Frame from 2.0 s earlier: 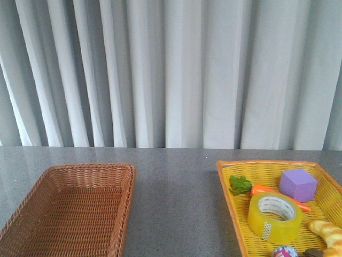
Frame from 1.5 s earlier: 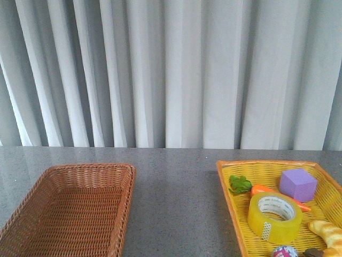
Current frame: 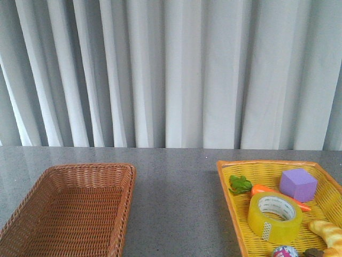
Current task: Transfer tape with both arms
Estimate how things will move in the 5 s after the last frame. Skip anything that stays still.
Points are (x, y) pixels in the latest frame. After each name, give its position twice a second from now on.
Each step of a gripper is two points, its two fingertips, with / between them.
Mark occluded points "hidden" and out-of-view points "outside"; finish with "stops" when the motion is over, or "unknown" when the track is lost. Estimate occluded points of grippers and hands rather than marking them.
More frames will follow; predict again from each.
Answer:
yellow tape roll: (275, 217) (275, 217) (275, 217) (275, 217) (275, 217) (275, 217) (276, 219) (245, 218) (208, 217) (181, 220) (193, 235)
robot's right gripper: outside outside outside (336, 221)/outside (300, 202)/(328, 203) (284, 213)/(305, 213) (289, 214)/(298, 214) (294, 202)/(303, 201) (242, 177)/(250, 175) (189, 208)/(196, 203) (182, 203)/(198, 193)

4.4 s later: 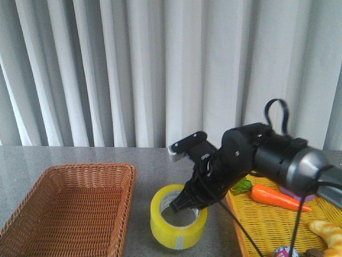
yellow tape roll: (178, 217) (190, 233) (202, 241) (203, 241) (203, 241) (203, 241) (203, 241) (203, 241) (203, 242) (202, 244) (169, 227)
robot's left gripper: outside outside outside outside outside (42, 219)/(66, 245) (141, 215)/(158, 241) (173, 200)/(191, 218) (177, 218)/(194, 235) (183, 232)/(193, 240) (179, 218)/(185, 224)
robot's right gripper: (190, 202)/(197, 197) (183, 208)/(197, 199) (216, 168)/(235, 159) outside outside outside stops

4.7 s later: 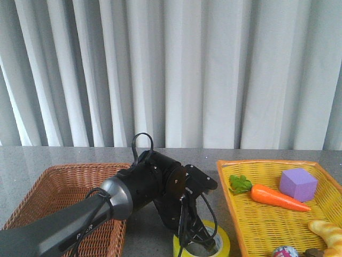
yellow tape roll: (201, 245) (150, 217) (98, 188) (78, 189) (79, 210) (79, 223) stops
robot's left gripper: (185, 232)/(191, 238) (167, 181)/(174, 187) (82, 139)/(90, 142) (60, 193)/(67, 196) (60, 205)/(72, 210) (22, 172)/(48, 182) outside outside outside outside outside

